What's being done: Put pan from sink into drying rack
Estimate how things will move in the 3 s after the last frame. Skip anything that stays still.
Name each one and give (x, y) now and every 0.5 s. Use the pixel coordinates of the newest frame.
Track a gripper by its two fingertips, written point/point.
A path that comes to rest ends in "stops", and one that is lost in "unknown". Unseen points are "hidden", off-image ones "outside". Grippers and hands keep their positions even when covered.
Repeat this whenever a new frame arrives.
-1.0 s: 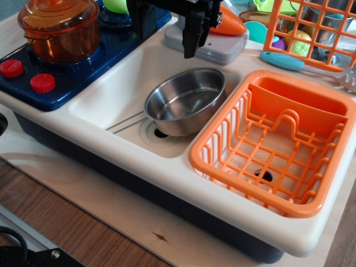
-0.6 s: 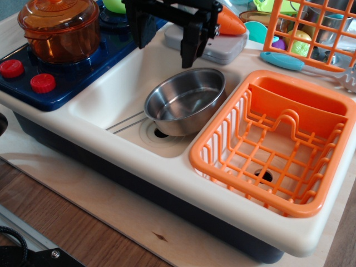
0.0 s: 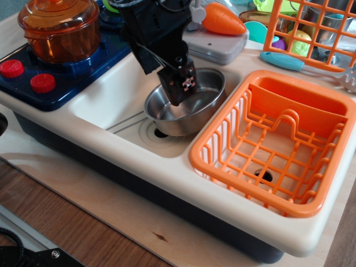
silver pan with wire handle: (181, 103) (181, 103) (181, 103) (181, 103) (181, 103) (177, 86) (170, 57)
black robot gripper: (149, 73)/(176, 105) (165, 82)/(182, 118) (178, 101)/(192, 133) (181, 111)/(192, 138) (187, 127)/(192, 137) (189, 104)/(193, 112) (195, 71)/(199, 80)

